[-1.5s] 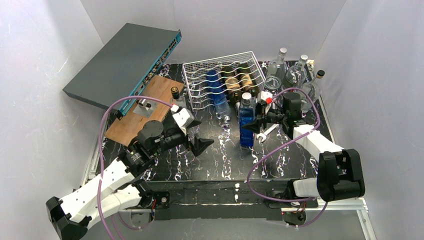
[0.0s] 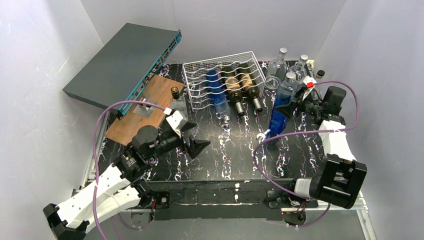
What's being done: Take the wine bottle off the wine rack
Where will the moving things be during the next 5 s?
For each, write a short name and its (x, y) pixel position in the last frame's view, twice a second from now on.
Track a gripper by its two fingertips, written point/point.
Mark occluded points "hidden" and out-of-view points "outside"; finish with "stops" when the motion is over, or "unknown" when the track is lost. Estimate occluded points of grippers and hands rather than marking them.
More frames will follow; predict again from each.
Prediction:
blue glass bottle: (282, 107) (285, 98) (288, 88) (289, 86) (288, 88) (288, 91) (289, 92) (290, 91) stops
robot's left gripper: (197, 124)/(210, 141) (197, 125)/(211, 141) (197, 125)/(210, 141) (198, 125)/(211, 142) (197, 125)/(210, 141) (195, 125)/(208, 141) (194, 127)/(207, 143) (193, 129)/(207, 143) (191, 131)/(206, 141) (194, 132)/(211, 136) (203, 128)/(221, 130)
robot's right gripper: (274, 106)/(282, 98) (279, 96)/(288, 89) (284, 84)/(294, 79) (284, 80)/(295, 75) (283, 81)/(294, 77) (282, 83)/(293, 79) (283, 84)/(298, 79) (285, 84)/(302, 79) (289, 87)/(308, 82) (285, 102)/(303, 95) (273, 119)/(288, 111)

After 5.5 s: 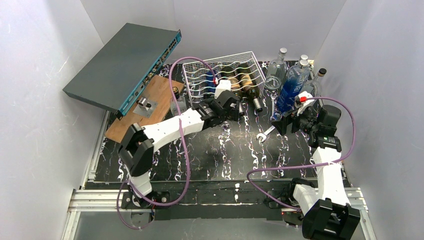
blue glass bottle: (218, 95) (218, 95) (218, 95) (218, 95) (218, 95) (218, 95) (218, 97) (218, 102) (218, 108) (216, 115) (214, 122)
robot's left gripper: (212, 110)/(232, 112) (210, 106)/(228, 104) (212, 106)/(229, 101) (213, 103)/(227, 97) (213, 105)/(226, 100) (215, 106)/(226, 102) (215, 106)/(225, 103) (213, 112)/(224, 111) (211, 120)/(222, 120) (209, 127)/(221, 128) (205, 131)/(217, 132)

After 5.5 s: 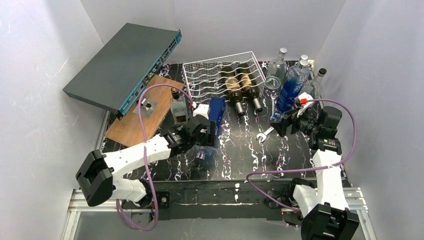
blue glass bottle: (211, 129) (213, 138) (217, 144) (224, 148) (229, 149) (231, 150) (233, 151) (238, 148) (241, 146) (244, 144) (245, 145)
robot's left gripper: (202, 135)/(214, 137) (200, 150)/(212, 153) (207, 151)/(219, 152) (216, 155)/(228, 154) (221, 157)/(233, 155) (225, 155)/(237, 152) (228, 153)/(239, 150) (227, 152)/(240, 147) (224, 141)/(238, 138) (217, 127)/(229, 132) (213, 123)/(221, 142)
robot's right gripper: (271, 122)/(285, 112) (262, 130)/(272, 115) (252, 145)/(252, 125) (242, 152)/(237, 132) (239, 152)/(233, 132) (238, 153)/(232, 134) (236, 152)/(231, 137) (237, 154)/(232, 139) (239, 155)/(235, 140) (241, 155)/(238, 140) (242, 151)/(241, 136)

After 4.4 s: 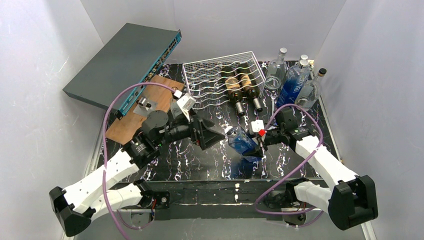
blue glass bottle: (244, 144) (246, 145) (245, 145) (245, 145) (245, 145) (246, 145) (244, 146) (236, 145) (212, 139) (185, 132) (174, 127)
robot's left gripper: (214, 124)/(225, 136) (218, 124)/(226, 145) (230, 124)/(235, 147) (239, 122)/(244, 143) (244, 124)/(248, 144) (248, 128)/(250, 140) (246, 130)/(248, 141) (234, 126)/(238, 138) (206, 123)/(214, 134) (174, 109)/(186, 115) (164, 108)/(177, 111)
robot's right gripper: (242, 154)/(240, 139) (242, 150)/(241, 136) (242, 151)/(240, 137) (242, 151)/(240, 137) (242, 151)/(240, 137) (242, 151)/(241, 138) (243, 155)/(240, 135) (246, 153)/(244, 133) stops

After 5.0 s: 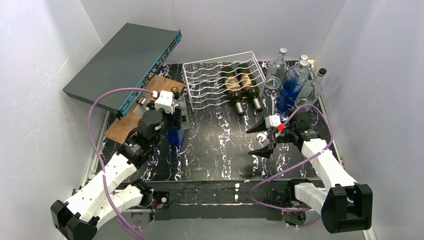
robot's left gripper: (166, 109)/(179, 111) (161, 109)/(174, 110) (157, 108)/(175, 110) (149, 104)/(171, 105) (146, 107)/(169, 108) (154, 113)/(174, 115) (171, 127)/(186, 130) (177, 133)/(190, 134) stops
robot's right gripper: (248, 152)/(246, 132) (248, 151)/(246, 132) (248, 151)/(246, 131) (248, 151)/(247, 131) (248, 151)/(247, 131) (250, 150)/(250, 131) (256, 132)/(262, 116) (254, 115)/(265, 102) (250, 102)/(266, 95) (251, 104)/(264, 101) (250, 103)/(261, 101)

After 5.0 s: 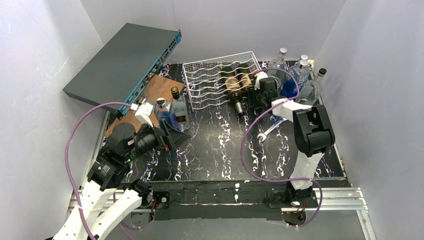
dark wine bottle with gold label: (249, 86) (249, 86) (249, 86) (249, 88) (251, 91) (253, 95) (255, 99) (257, 104) (259, 108) (260, 113) (256, 117)
robot's left gripper: (177, 134)/(190, 135) (177, 134)/(190, 135) (177, 134)/(190, 135) (177, 135)/(190, 135) (176, 135)/(190, 135) (177, 135)/(190, 136) (178, 136)/(190, 137) (183, 138)/(194, 140) (186, 138)/(196, 140) (198, 143)/(208, 148) (211, 144)/(222, 158)
robot's right gripper: (250, 102)/(259, 100) (251, 104)/(259, 103) (251, 102)/(257, 102) (252, 103)/(257, 102) (254, 105)/(260, 104) (257, 109)/(263, 108) (260, 117)/(266, 116) (265, 124)/(271, 124) (267, 128)/(274, 127) (267, 135)/(273, 133) (267, 134)/(273, 131)

